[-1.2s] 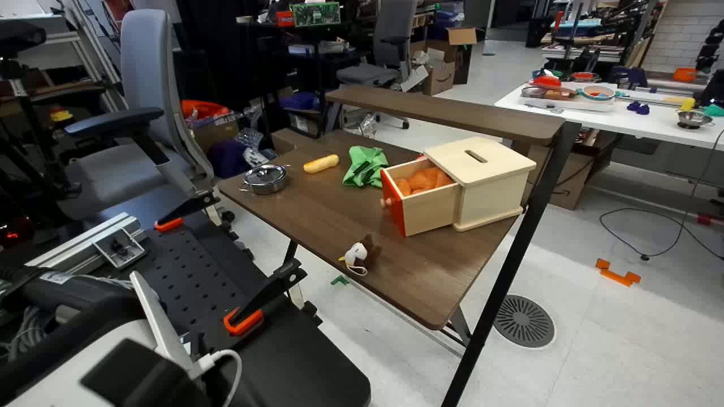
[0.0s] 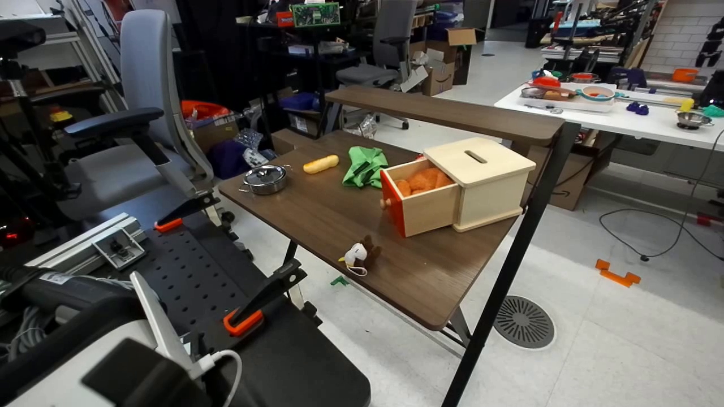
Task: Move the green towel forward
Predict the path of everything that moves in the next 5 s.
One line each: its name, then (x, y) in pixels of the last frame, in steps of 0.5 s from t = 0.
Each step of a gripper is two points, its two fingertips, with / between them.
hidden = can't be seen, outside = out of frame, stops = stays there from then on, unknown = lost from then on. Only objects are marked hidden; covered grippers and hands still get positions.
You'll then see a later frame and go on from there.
green towel: (365, 166) (365, 166) (365, 166) (365, 166) (365, 166) (365, 166) (365, 166) (365, 166) (365, 167) (362, 171) (354, 177)
gripper: outside (306, 65)/(291, 52) (326, 79)/(312, 65) (326, 87)/(314, 74) (336, 128)/(326, 115) (367, 134)/(354, 122) (369, 140)/(356, 127) (374, 152)/(361, 138) (374, 165)/(361, 151) (371, 178)/(358, 164) (358, 188)/(345, 175)

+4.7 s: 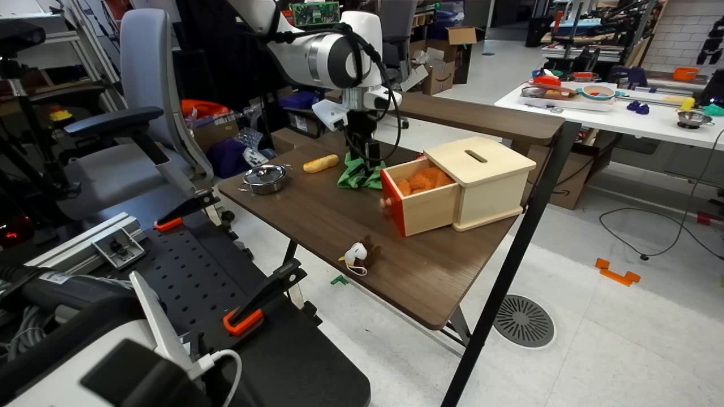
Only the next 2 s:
green towel: (361, 172) (350, 180) (336, 196) (327, 208) (328, 208)
gripper: (370, 179)/(356, 165) (353, 193)/(340, 181) (336, 205)/(324, 193) (329, 210)/(318, 197) (334, 185)/(323, 173)

